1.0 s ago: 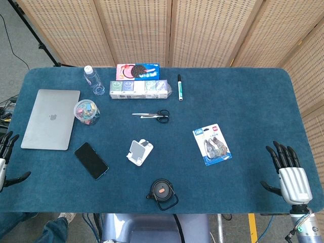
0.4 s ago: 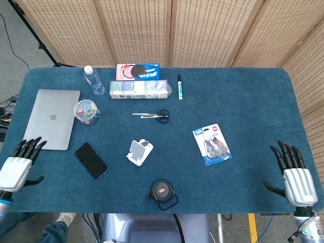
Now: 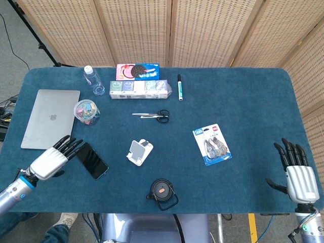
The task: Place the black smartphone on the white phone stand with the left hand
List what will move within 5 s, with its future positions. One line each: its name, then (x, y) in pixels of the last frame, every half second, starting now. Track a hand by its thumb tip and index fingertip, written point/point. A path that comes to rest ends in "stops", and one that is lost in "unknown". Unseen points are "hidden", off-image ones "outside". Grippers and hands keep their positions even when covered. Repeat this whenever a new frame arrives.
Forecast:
black smartphone: (91, 161) (91, 161) (91, 161) (91, 161) (91, 166) (92, 157) (100, 141) (121, 135) (131, 134) (137, 139) (137, 138)
left robot hand: (64, 172)/(83, 146) (71, 173)/(95, 151) (77, 174)/(102, 154) (82, 173)/(105, 157) (83, 173)/(102, 160) (86, 162)/(101, 151) (97, 141)/(107, 136) (117, 134)/(128, 131) (126, 133)/(142, 129) (127, 137)/(149, 138) (127, 135)/(152, 138)
right robot hand: (266, 179)/(274, 143) (268, 178)/(277, 142) (269, 177)/(278, 141) (269, 177)/(279, 141) (268, 178)/(278, 142) (268, 178)/(277, 142) (268, 177)/(277, 142) (271, 175)/(280, 140) (271, 177)/(278, 142) (267, 179)/(273, 145) (265, 179)/(271, 145)

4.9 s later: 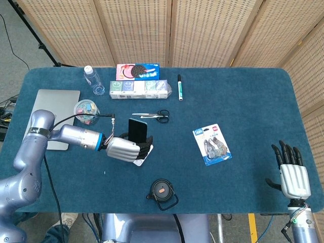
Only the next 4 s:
black smartphone: (137, 137) (136, 140) (136, 141) (136, 142) (137, 142) (138, 142) (139, 145) stops
left robot hand: (127, 134)/(151, 137) (127, 136)/(153, 141) (127, 137)/(154, 143) (128, 138)/(156, 147) (129, 137)/(158, 148) (130, 137)/(158, 148) (131, 137)/(159, 147) (132, 128)/(150, 141) (96, 135)/(96, 121)
right robot hand: (266, 179)/(272, 145) (264, 180)/(270, 145) (264, 180)/(269, 146) (263, 181)/(269, 146) (263, 181)/(269, 147) (262, 181)/(268, 147) (262, 182)/(268, 147) (260, 184)/(265, 149) (258, 185)/(262, 150)

